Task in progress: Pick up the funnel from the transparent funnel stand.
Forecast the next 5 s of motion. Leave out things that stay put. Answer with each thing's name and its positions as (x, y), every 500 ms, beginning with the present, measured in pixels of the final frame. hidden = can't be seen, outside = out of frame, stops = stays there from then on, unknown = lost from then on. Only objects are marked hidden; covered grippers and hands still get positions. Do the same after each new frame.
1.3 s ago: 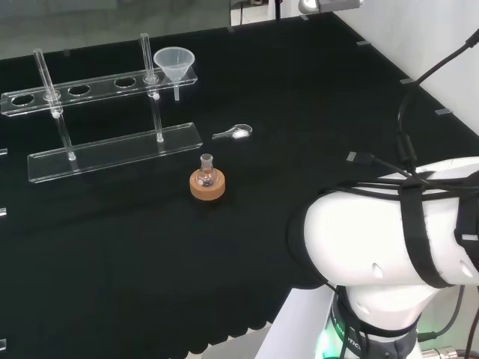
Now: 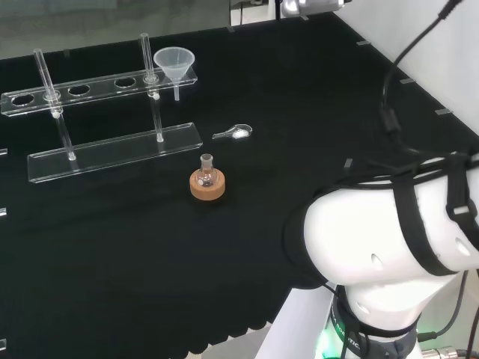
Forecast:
robot's hand: outside outside outside (191, 5) (181, 30) (177, 42) (172, 51) (172, 55) (172, 58) (178, 60) (178, 62)

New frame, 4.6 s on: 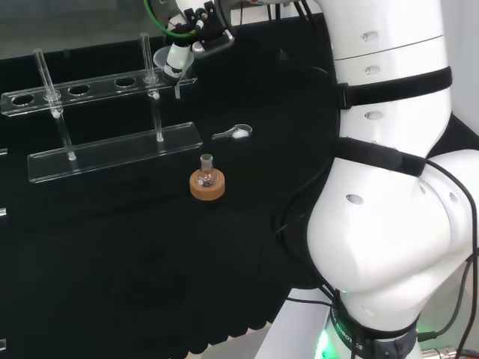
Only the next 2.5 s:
translucent plastic funnel: (174, 64) (174, 64) (175, 67) (171, 50) (165, 29) (171, 13)
robot's hand: (178, 62) (178, 62) (176, 67) (172, 55) (167, 33) (174, 15)

